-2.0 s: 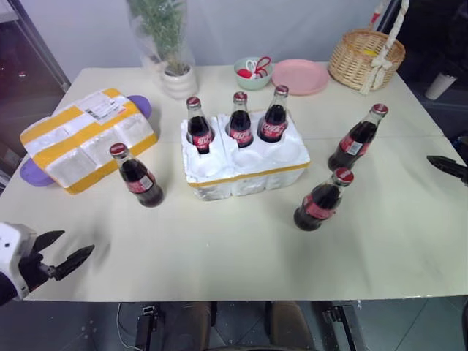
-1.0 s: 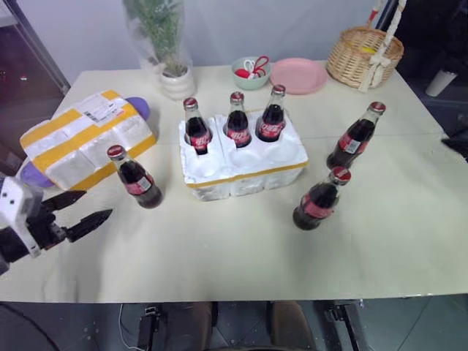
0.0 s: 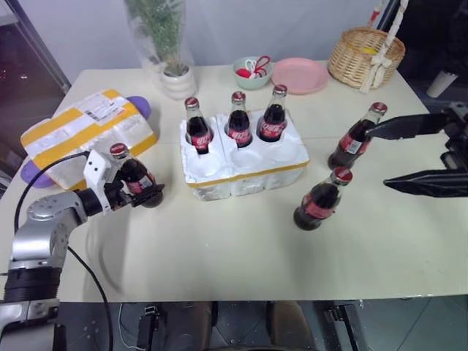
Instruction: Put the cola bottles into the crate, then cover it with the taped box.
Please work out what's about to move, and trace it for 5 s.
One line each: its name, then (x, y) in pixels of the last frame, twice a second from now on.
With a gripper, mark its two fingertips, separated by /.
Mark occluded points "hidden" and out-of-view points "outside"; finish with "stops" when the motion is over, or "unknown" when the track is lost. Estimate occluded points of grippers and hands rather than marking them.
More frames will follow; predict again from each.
glass cola bottle: (137, 178) (133, 144) (154, 107) (200, 140) (203, 155) stops
glass cola bottle: (321, 201) (321, 201) (321, 201) (321, 201) (321, 201) (321, 201) (325, 200) (350, 123) (261, 127) (251, 138) (246, 146)
left gripper: (143, 170)/(165, 186) (148, 143)/(165, 159) (173, 113)/(188, 131) (203, 140)/(214, 159) (175, 123)/(183, 152) (194, 176)/(192, 217) (209, 175)/(208, 217) (204, 168)/(206, 208) (181, 139)/(189, 175) (176, 137)/(185, 173) (176, 141)/(186, 176)
right gripper: (365, 132)/(382, 182) (361, 132)/(370, 178) (356, 142)/(358, 185) (363, 151)/(358, 190) (380, 180)/(369, 212) (341, 196)/(322, 221) (322, 193)/(302, 210) (325, 124)/(307, 141) (250, 130)/(238, 144) (273, 142)/(257, 159) (306, 148)/(287, 168)

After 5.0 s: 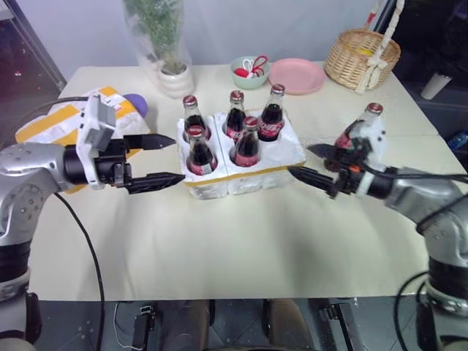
glass cola bottle: (356, 140) (355, 139) (353, 138) (346, 123) (293, 115) (279, 133) (279, 140) stops
white foam box with yellow tape: (88, 140) (88, 140) (88, 140) (88, 140) (88, 140) (88, 140) (88, 140) (88, 140) (88, 140) (84, 128) (141, 104)
left gripper: (176, 141)/(186, 176) (178, 140)/(187, 175) (180, 138)/(189, 174) (181, 138)/(190, 173) (181, 138)/(189, 174) (179, 139)/(188, 175) (122, 147)/(145, 177) (52, 158)/(67, 183) (32, 164)/(42, 177) (31, 156)/(38, 163) (69, 123)/(76, 130)
right gripper: (306, 148)/(287, 168) (321, 142)/(302, 159) (335, 136)/(318, 150) (334, 121)/(317, 131) (280, 121)/(265, 134) (271, 127)/(257, 148) (318, 101)/(300, 125) (347, 116)/(343, 156) (359, 110)/(355, 152) (368, 113)/(361, 151) (368, 111)/(356, 146)

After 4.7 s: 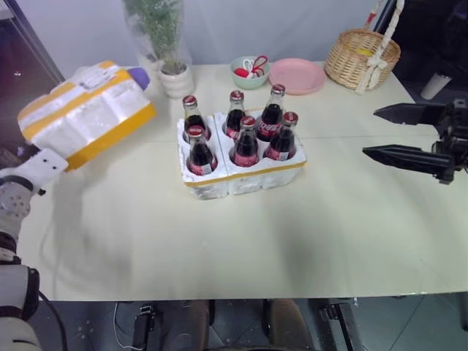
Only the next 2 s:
white foam box with yellow tape: (86, 116) (177, 96) (239, 80) (240, 100) (240, 119)
left gripper: (31, 146)/(38, 152) (94, 109)/(101, 116) (138, 80)/(144, 88) (128, 111)/(138, 133) (118, 142)/(133, 178)
right gripper: (373, 113)/(362, 150) (365, 109)/(352, 143) (357, 106)/(342, 137) (362, 113)/(347, 143) (367, 119)/(352, 149)

